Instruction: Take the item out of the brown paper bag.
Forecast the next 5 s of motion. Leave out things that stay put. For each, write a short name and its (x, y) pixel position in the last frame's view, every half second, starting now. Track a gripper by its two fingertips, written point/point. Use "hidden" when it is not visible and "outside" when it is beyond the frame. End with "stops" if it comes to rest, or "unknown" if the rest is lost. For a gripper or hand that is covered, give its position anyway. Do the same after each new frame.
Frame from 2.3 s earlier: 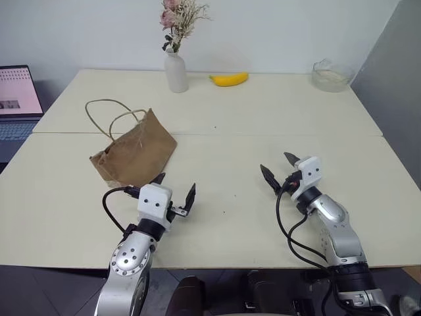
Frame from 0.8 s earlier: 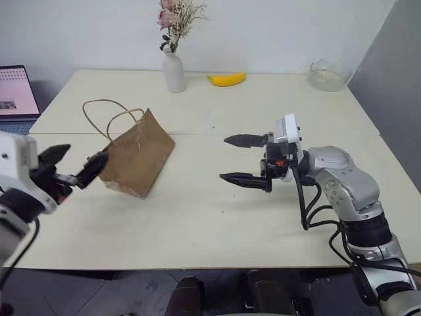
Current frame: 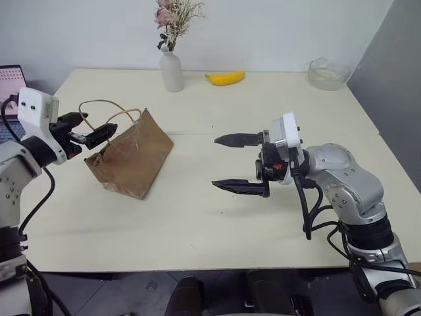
brown paper bag: (133, 152) (131, 152) (126, 143) (152, 129) (196, 125) (205, 130) (214, 135) stops
left gripper: (88, 115)/(118, 125) (99, 105)/(113, 112) (112, 91)/(115, 95) (148, 72)/(150, 75) (198, 67)/(200, 71) (207, 79)/(209, 82) (216, 90)/(218, 93) (219, 89)/(221, 92) (216, 91)/(218, 93) (209, 85)/(218, 103) (199, 103)/(211, 125)
right gripper: (214, 141)/(212, 182) (212, 139)/(209, 180) (221, 142)/(218, 181) (237, 151)/(230, 187) (251, 156)/(239, 189) (257, 152)/(241, 181) (264, 147)/(244, 173) (265, 146)/(245, 169) (265, 146)/(245, 169) (262, 146)/(242, 170) (257, 150)/(239, 175)

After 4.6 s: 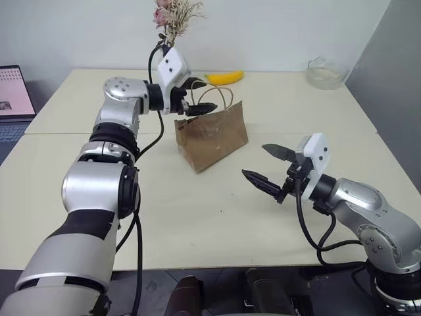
brown paper bag: (212, 134) (212, 134) (212, 134) (212, 134) (213, 134) (213, 135) (213, 136) (213, 136) (212, 136) (210, 139) (217, 170)
left gripper: (207, 83)/(218, 106) (197, 108)/(210, 129) (200, 142)/(209, 156) (209, 168)/(211, 170) (197, 158)/(200, 160) (193, 153)/(196, 155) (173, 147)/(189, 157) (147, 148)/(178, 164) (146, 154)/(180, 172) (160, 192)/(187, 219) (168, 206)/(191, 237)
right gripper: (261, 146)/(241, 170) (256, 151)/(238, 176) (254, 153)/(237, 180) (256, 154)/(239, 180) (255, 155)/(238, 182) (253, 155)/(237, 183) (253, 141)/(237, 168) (249, 97)/(234, 118) (230, 96)/(226, 102) (229, 118)/(228, 120) (236, 147)/(236, 149)

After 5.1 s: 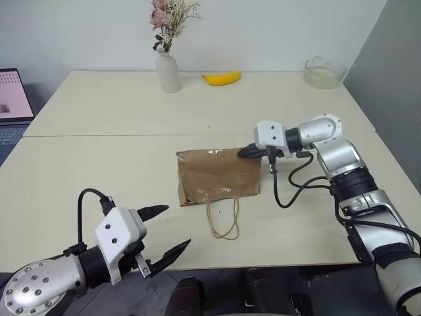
brown paper bag: (219, 177) (224, 175) (225, 175) (225, 175) (227, 170) (228, 165) (227, 160) (222, 151) (228, 162) (225, 159) (220, 151)
left gripper: (169, 207)/(191, 239) (186, 194)/(194, 230) (224, 190)/(224, 224) (235, 199)/(234, 217) (233, 175)/(235, 178) (229, 164)/(231, 167) (228, 112)/(230, 115) (209, 75)/(211, 78) (239, 114)/(241, 117) (227, 117)/(229, 119) (222, 102)/(224, 105)
right gripper: (237, 153)/(237, 155) (252, 187)/(253, 211) (264, 198)/(263, 226) (264, 211)/(264, 242) (243, 216)/(243, 247) (224, 221)/(223, 236) (226, 221)/(226, 224) (230, 216)/(229, 219) (248, 184)/(243, 211) (227, 161)/(218, 186) (214, 157)/(205, 177)

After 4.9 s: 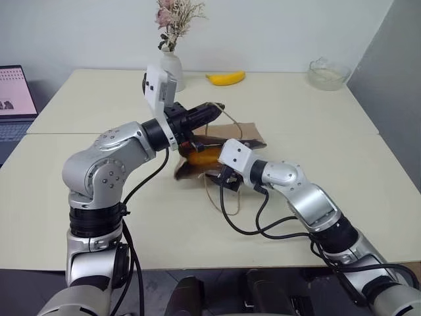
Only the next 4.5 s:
brown paper bag: (220, 151) (221, 153) (224, 154) (222, 152) (221, 150) (219, 146) (216, 143) (216, 142) (218, 134) (218, 125)
yellow mango: (207, 156) (210, 155) (211, 157) (211, 159) (211, 162) (258, 159) (302, 159) stops
left gripper: (222, 104)/(225, 107) (218, 96)/(220, 99) (222, 95)/(224, 98) (218, 95)/(220, 97) (215, 94)/(217, 97) (209, 94)/(211, 97) (204, 93)/(206, 96) (202, 89)/(204, 92) (191, 90)/(203, 100) (178, 92)/(198, 108)
right gripper: (212, 155)/(204, 174) (224, 162)/(209, 189) (210, 146)/(199, 166) (211, 149)/(203, 169) (212, 152)/(206, 173) (257, 148)/(252, 169) (301, 148)/(296, 169) (288, 129)/(275, 156) (278, 120)/(260, 148) (274, 114)/(254, 139)

